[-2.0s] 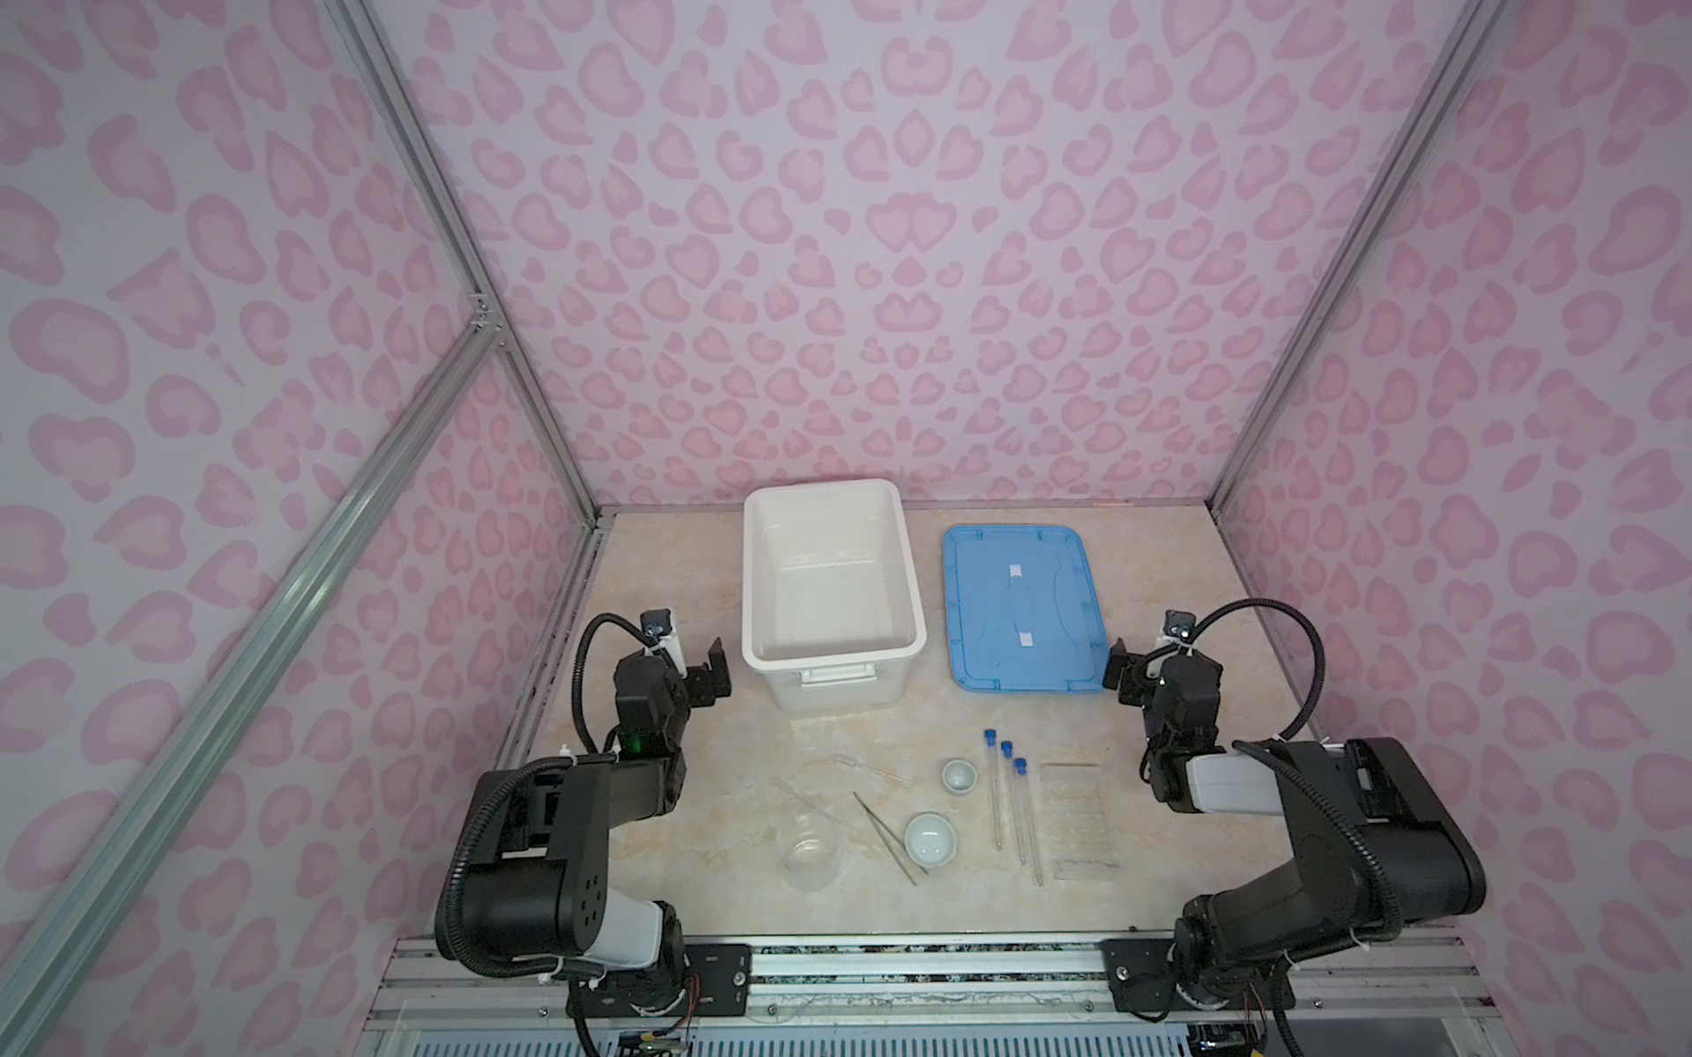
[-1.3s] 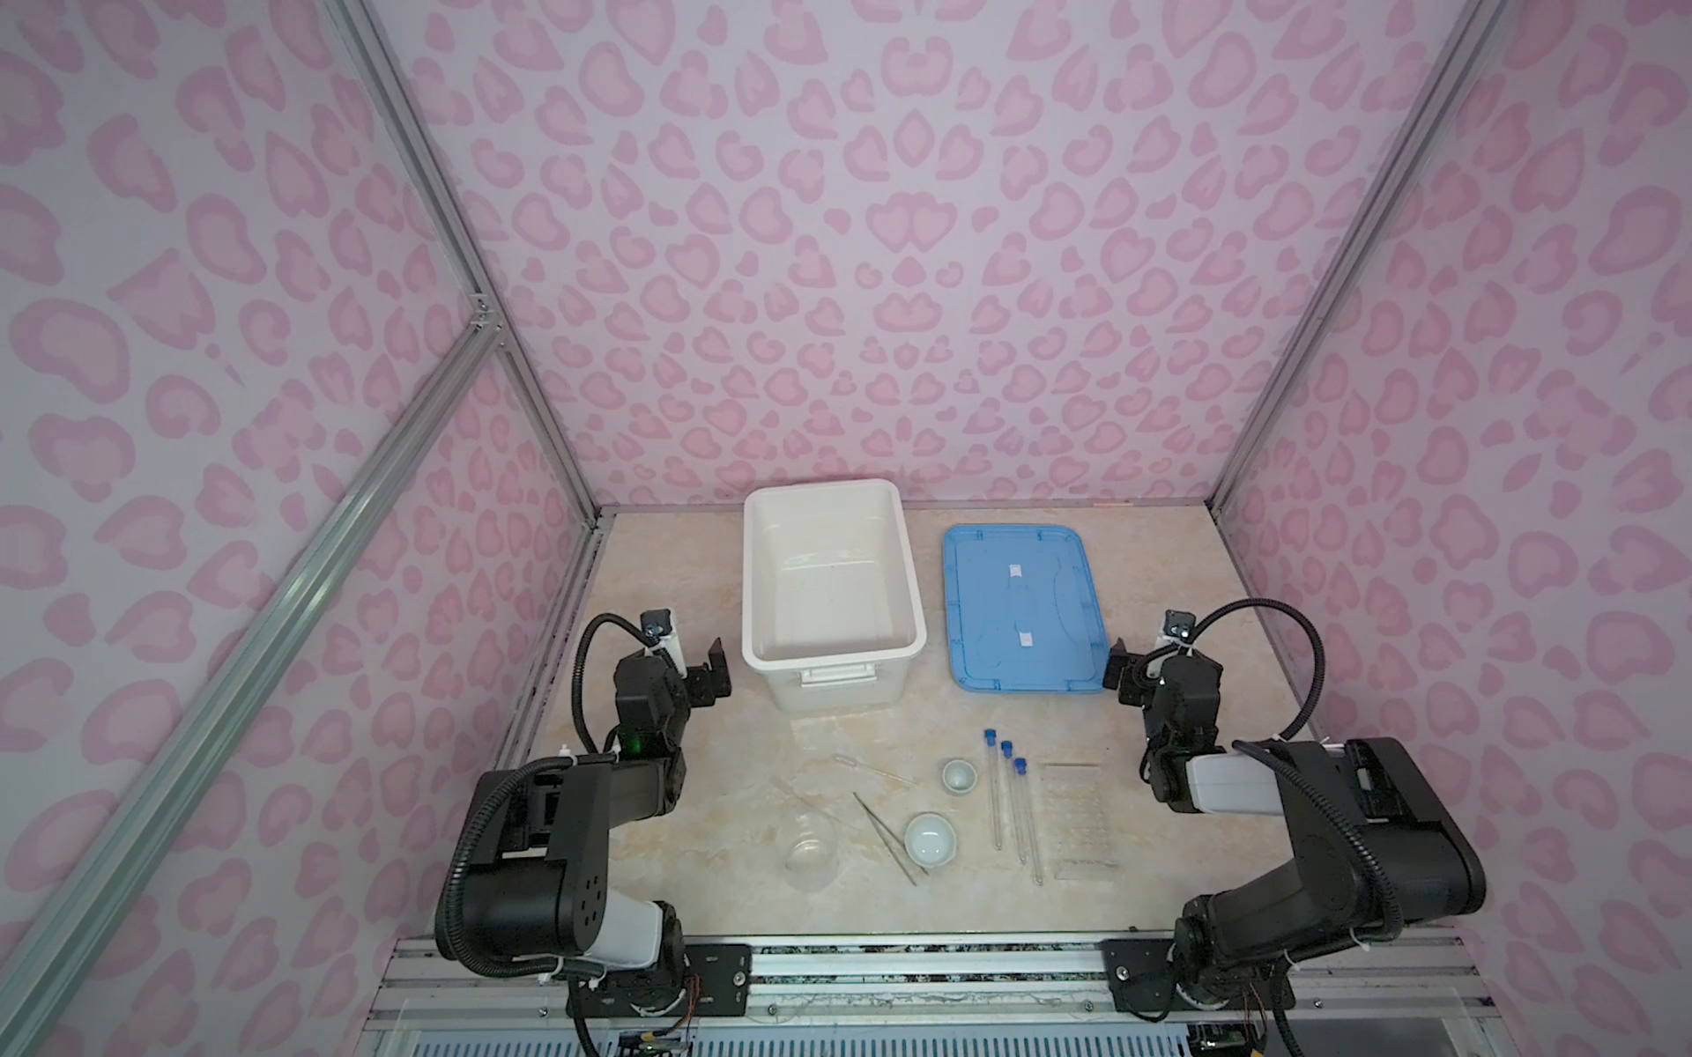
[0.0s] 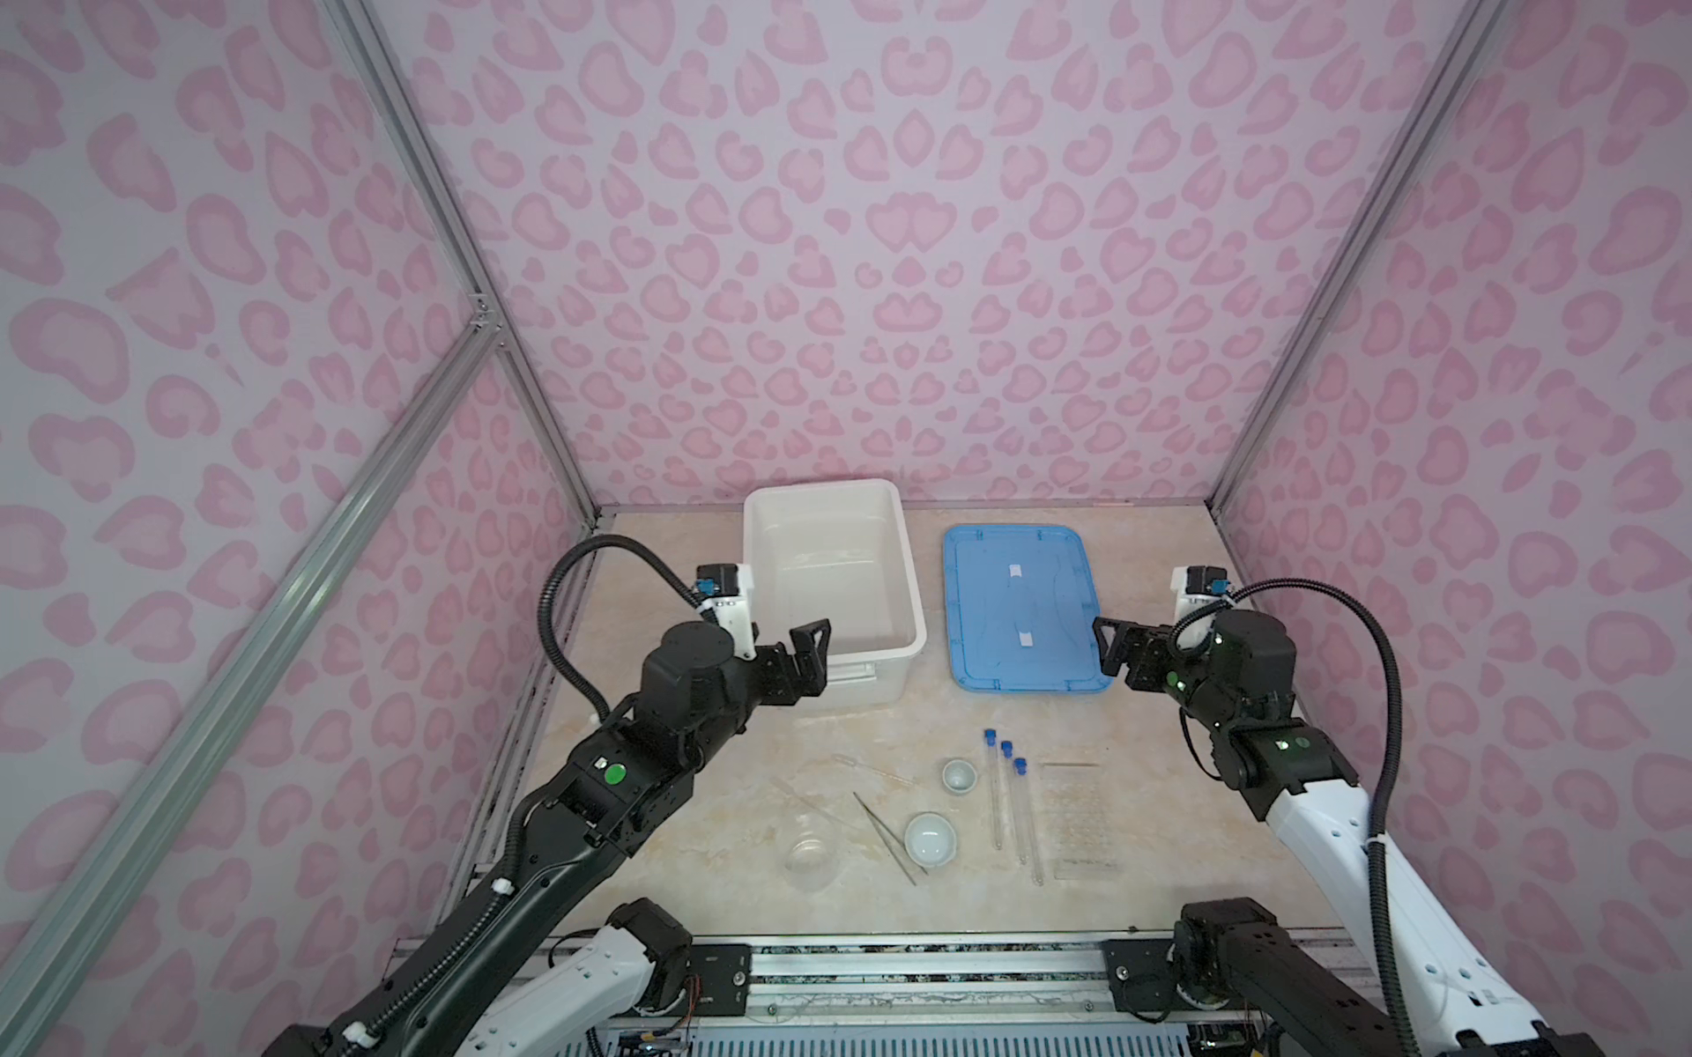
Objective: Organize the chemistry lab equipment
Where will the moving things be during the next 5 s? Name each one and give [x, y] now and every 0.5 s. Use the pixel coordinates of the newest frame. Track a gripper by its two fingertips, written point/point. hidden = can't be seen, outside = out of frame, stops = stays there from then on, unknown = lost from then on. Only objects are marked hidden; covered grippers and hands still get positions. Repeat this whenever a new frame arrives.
blue-capped test tube: [994, 790] [994, 790] [994, 790] [994, 790] hidden hidden hidden [1012, 758] [1012, 756] [1012, 756] [1052, 743]
robot's left gripper: [763, 627]/[831, 626] [978, 721]/[1026, 740] [998, 789]/[1029, 802] [997, 803]/[1016, 810] [989, 808]/[1004, 814] [992, 810]/[1003, 814] [991, 798]/[1001, 801] [1006, 783]/[1016, 788] [1007, 774]/[1017, 779] [1008, 774]/[1017, 780] [992, 750]/[1061, 784]
robot's right gripper: [1097, 622]/[1158, 630] [1089, 659]/[1150, 668] [1093, 673]/[1153, 684] [1091, 677]/[1150, 689] [1095, 676]/[1154, 688] [1096, 678]/[1156, 690] [1093, 678]/[1151, 692] [1037, 681]/[1071, 689] [1024, 694]/[1042, 698] [1028, 696]/[1035, 698] [1067, 680]/[1077, 680]

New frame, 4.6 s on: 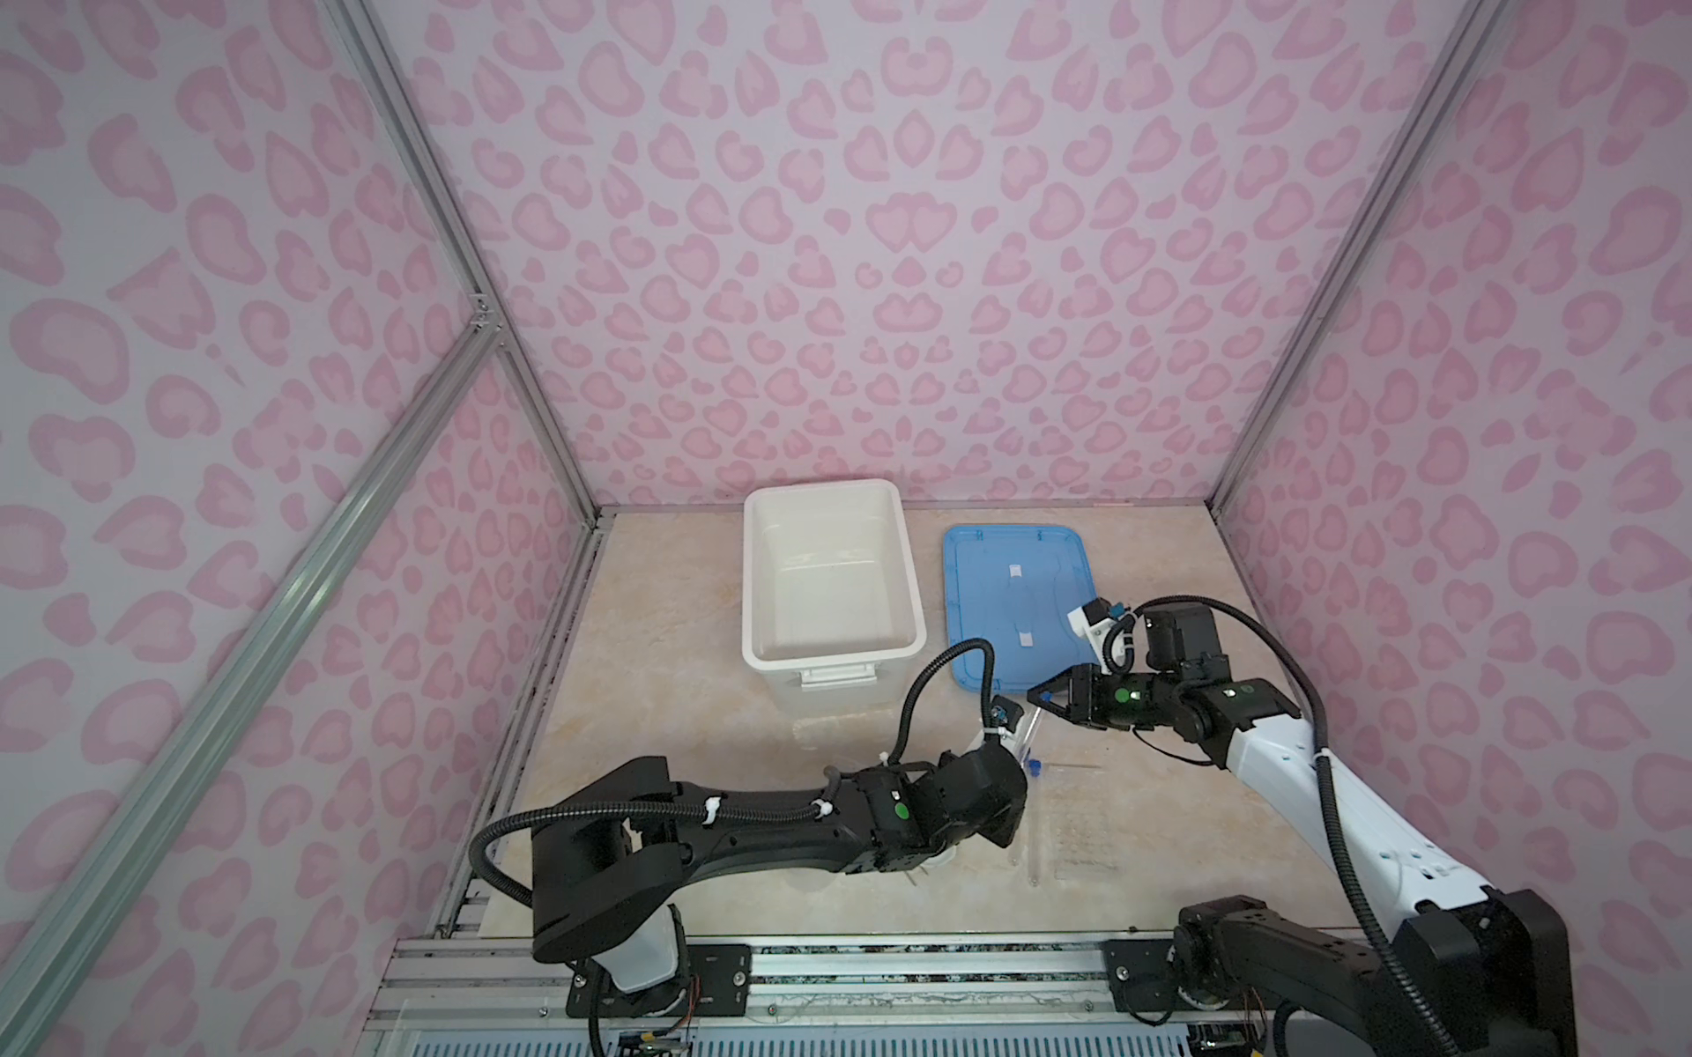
blue-capped test tube: [1012, 756] [1063, 748] [1109, 772] stops
robot's left gripper: [1008, 774]/[1018, 780] [1000, 745]/[1071, 776] [1016, 761]/[1085, 783] [1018, 769]/[1087, 790] [1017, 773]/[1087, 794] [1014, 775]/[1084, 795] [1004, 772]/[1074, 792] [1001, 770]/[1071, 788] [992, 773]/[1059, 793] [992, 809]/[1029, 824] [1006, 814]/[1033, 828]
robot's right gripper: [1029, 696]/[1036, 698] [1085, 681]/[1096, 680] [1132, 700]/[1145, 699] [1140, 711]/[1153, 712] [1134, 718]/[1147, 719] [1120, 721]/[1132, 722] [1115, 717]/[1129, 718] [1106, 711]/[1127, 711] [1111, 698]/[1187, 710] [1119, 681]/[1190, 694] [1105, 709]/[1173, 717]

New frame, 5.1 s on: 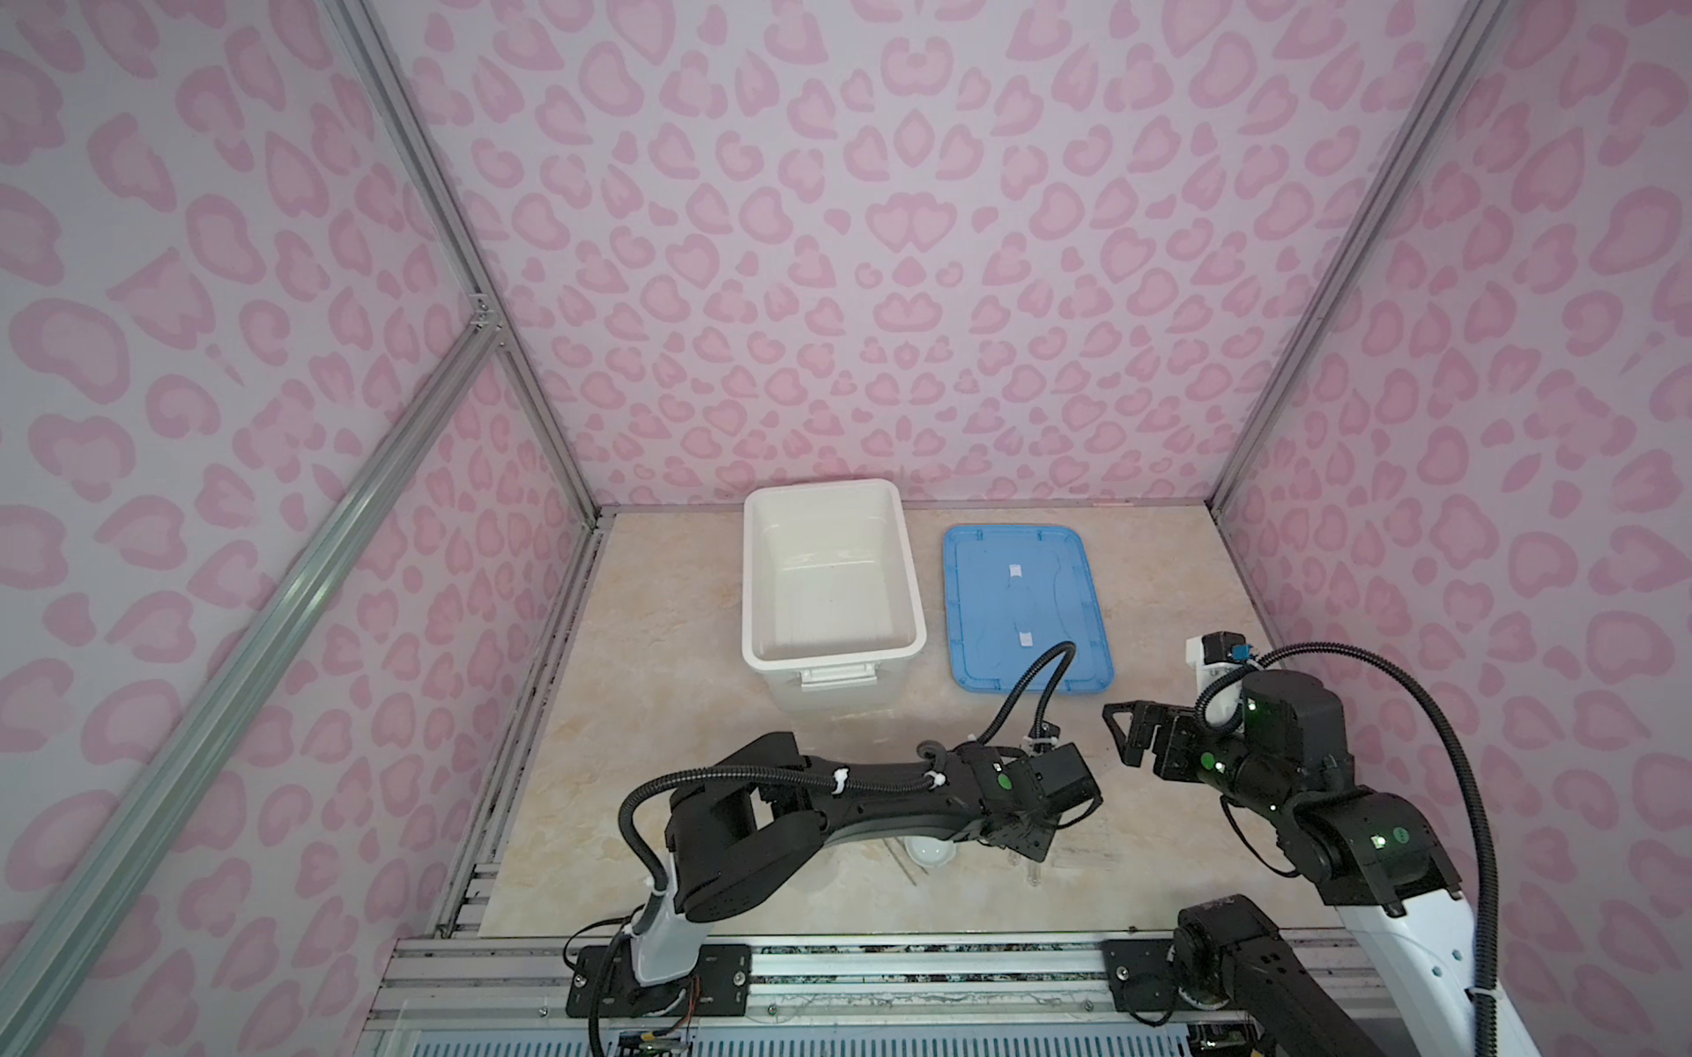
blue-capped test tube: [1018, 803] [1018, 803] [1016, 802] hidden hidden [1005, 749] [997, 748] [997, 748] [1012, 748] [1066, 771] [1108, 787]
robot's left gripper: [1009, 814]/[1035, 828] [1005, 820]/[1025, 830] [997, 817]/[1017, 826] [995, 812]/[1008, 817] [999, 792]/[1009, 797] [997, 762]/[1007, 768] [993, 765]/[1003, 771] [993, 766]/[1003, 773] [977, 755]/[1024, 786] [996, 755]/[1061, 786] [1003, 763]/[1071, 790]
robot's right gripper: [1106, 710]/[1174, 718] [1107, 708]/[1176, 718] [1106, 707]/[1174, 717] [1104, 704]/[1172, 714] [1096, 687]/[1156, 697] [1047, 679]/[1087, 683] [1005, 693]/[1030, 694] [1011, 695]/[1022, 696] [1025, 694]/[1033, 694] [1084, 720]/[1094, 717] [1144, 735]/[1155, 735]

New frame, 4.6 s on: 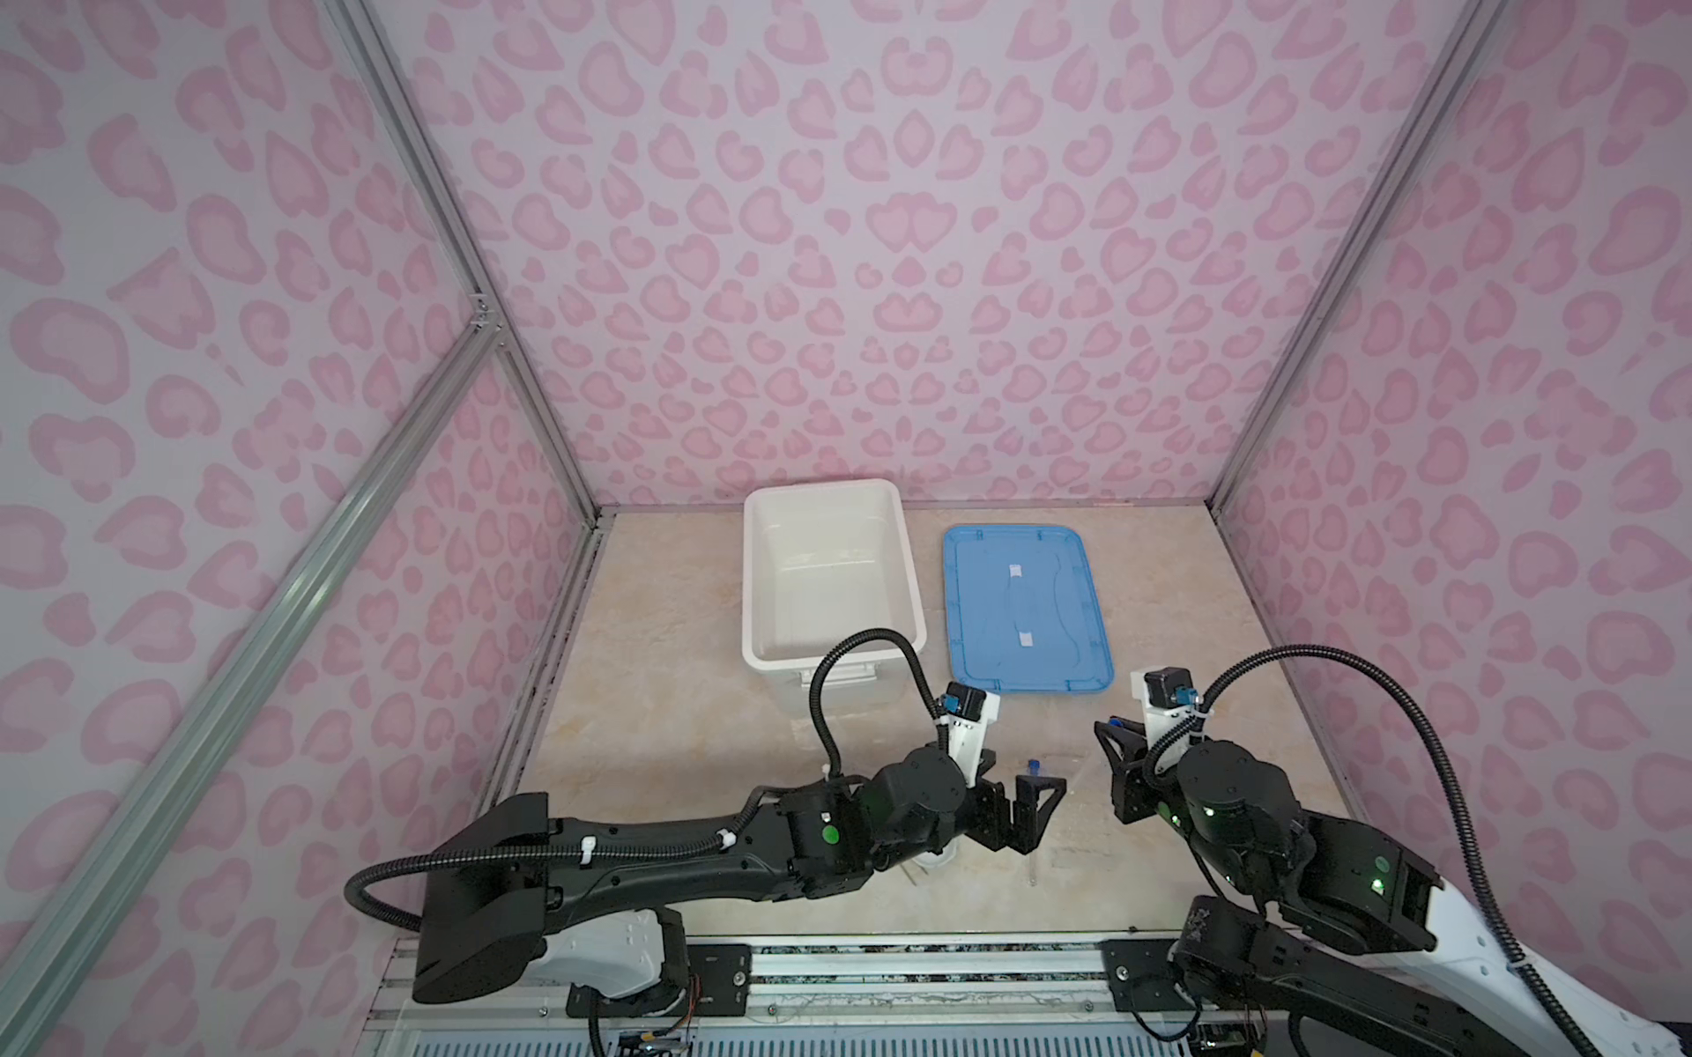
blue-capped test tube: [1108, 777] [1113, 777] [1113, 777] [1113, 777] [1113, 777] [1113, 777] [1109, 777] [1107, 767] [1106, 755] stops
blue-capped test tube: [1079, 777] [1116, 790] [1108, 795] [1117, 798] [1127, 800] [1118, 799] stops
robot's right gripper: [1098, 725]/[1109, 722] [1145, 738]/[1157, 739] [1135, 749]/[1146, 750] [1150, 752]/[1161, 755] [1162, 755]/[1173, 758] [1153, 752]/[1164, 755] [1135, 753]/[1147, 755] [1137, 737]/[1148, 740] [1107, 735]/[1134, 737] [1107, 722]/[1163, 730] [1105, 685]/[1182, 696]

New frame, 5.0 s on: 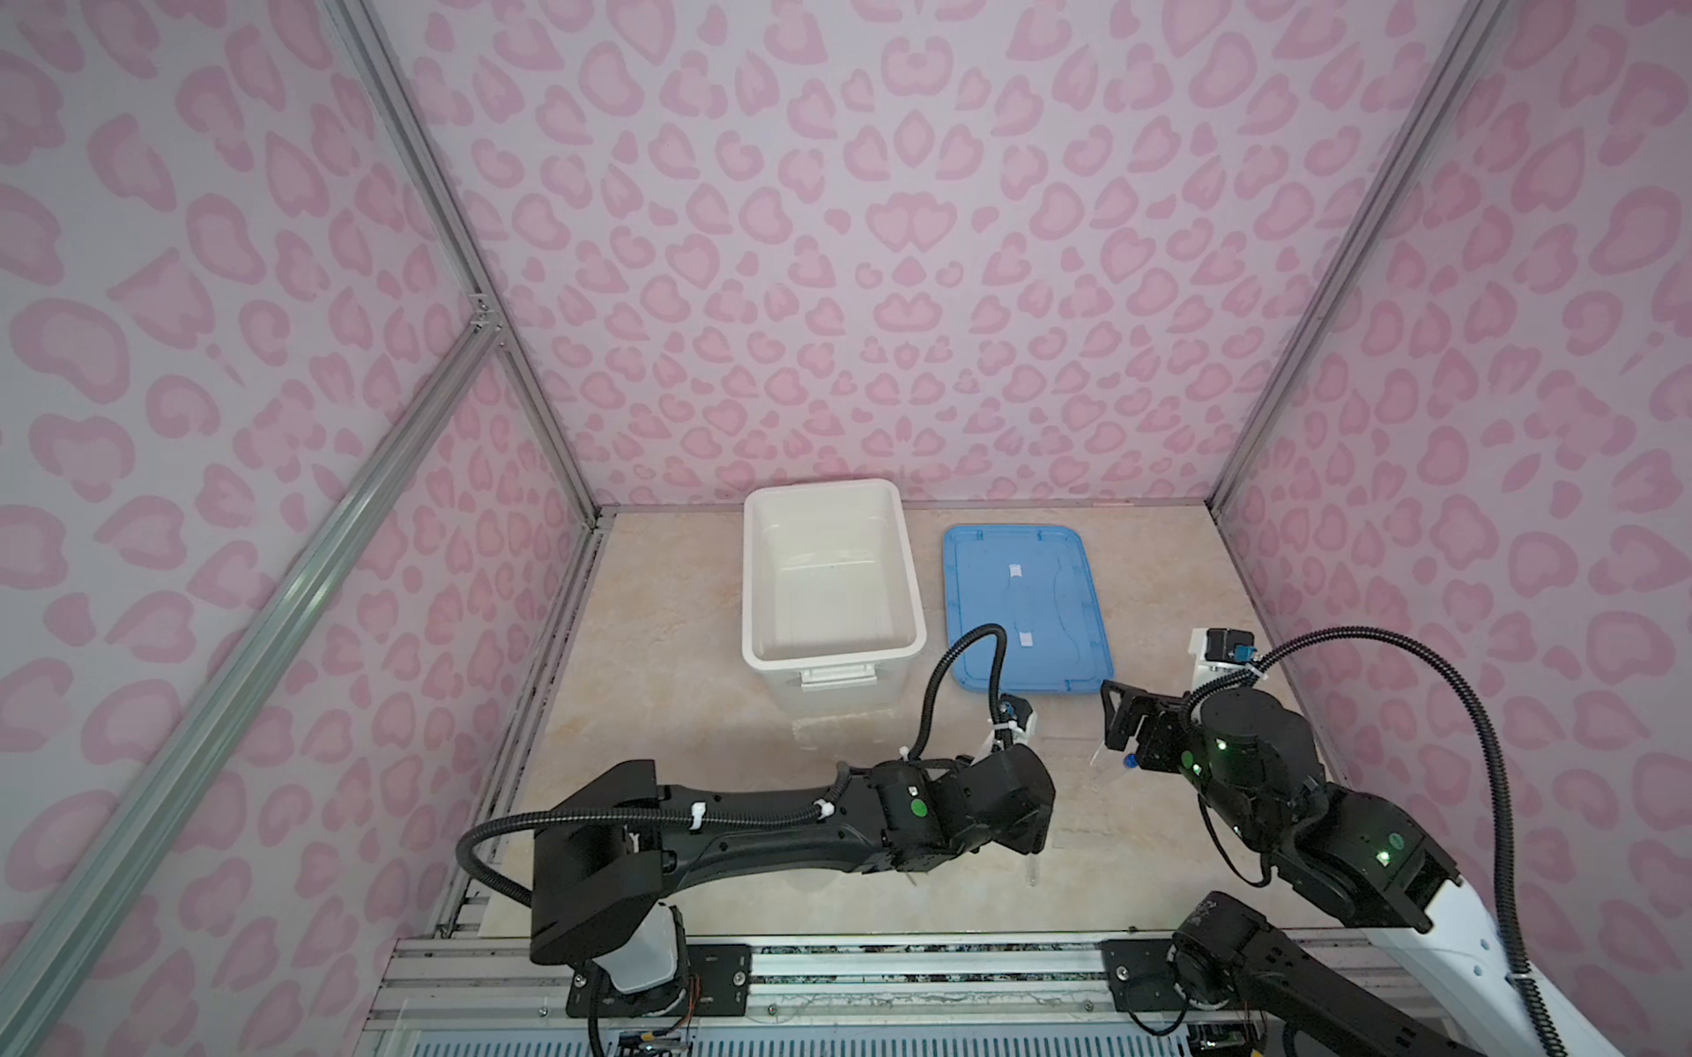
robot's left gripper: [1001, 779]/[1052, 800] [1023, 812]/[1055, 829] [1023, 819]/[1048, 832] [1012, 819]/[1033, 830] [1007, 824]/[1024, 833] [1001, 820]/[1014, 827] [1008, 808]/[1021, 814] [1006, 812]/[1025, 822] [1000, 831]/[1018, 842] [996, 827]/[1007, 833] [1008, 790]/[1019, 796]

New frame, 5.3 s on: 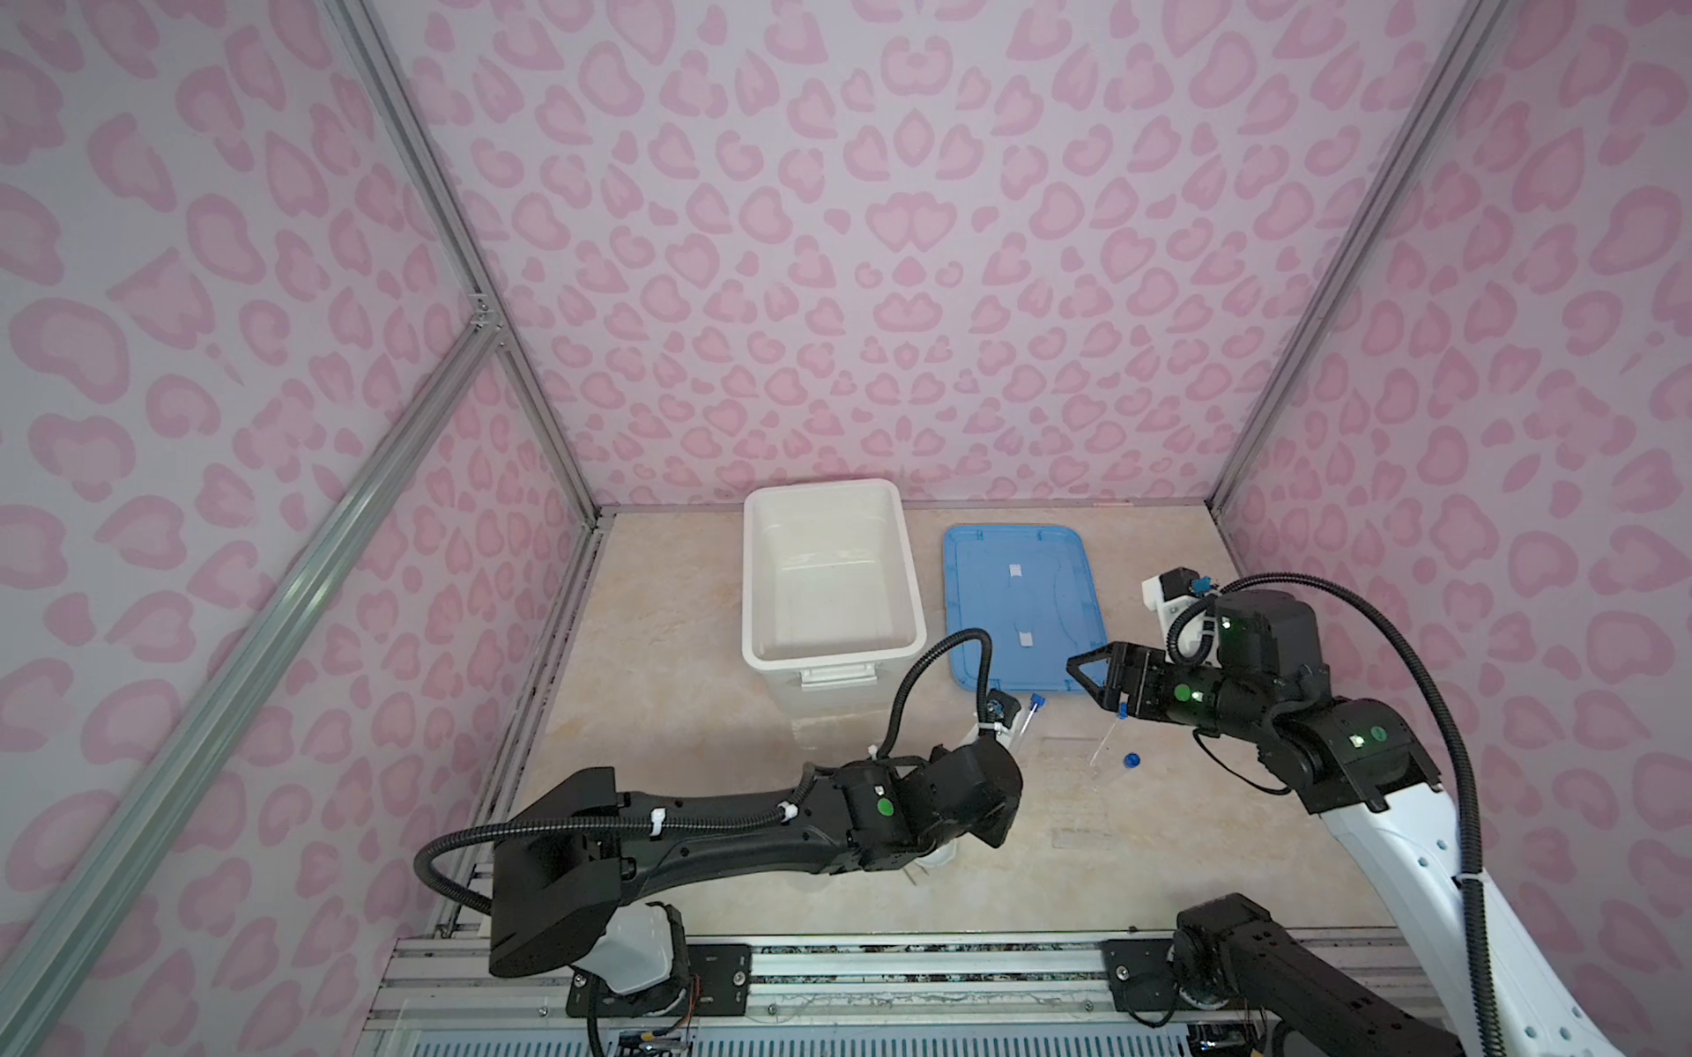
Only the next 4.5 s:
blue-capped test tube: [1012, 753] [1001, 748] [1000, 748] [1009, 749] [1052, 769] [1100, 784] [1131, 791] [1134, 795] [1129, 787] [1116, 766]
robot's left gripper: [1000, 770]/[1011, 776] [997, 764]/[1008, 771] [999, 764]/[1009, 771] [985, 752]/[1028, 780] [995, 748]/[1063, 785] stops
robot's right gripper: [1068, 665]/[1113, 673] [1008, 694]/[1040, 695] [1014, 692]/[1027, 693] [1025, 696]/[1033, 696] [1070, 727]/[1080, 723] [1146, 739]/[1157, 739] [1165, 753]/[1176, 756] [1173, 760]/[1184, 764] [1167, 757]/[1178, 760] [1143, 751]/[1153, 754]

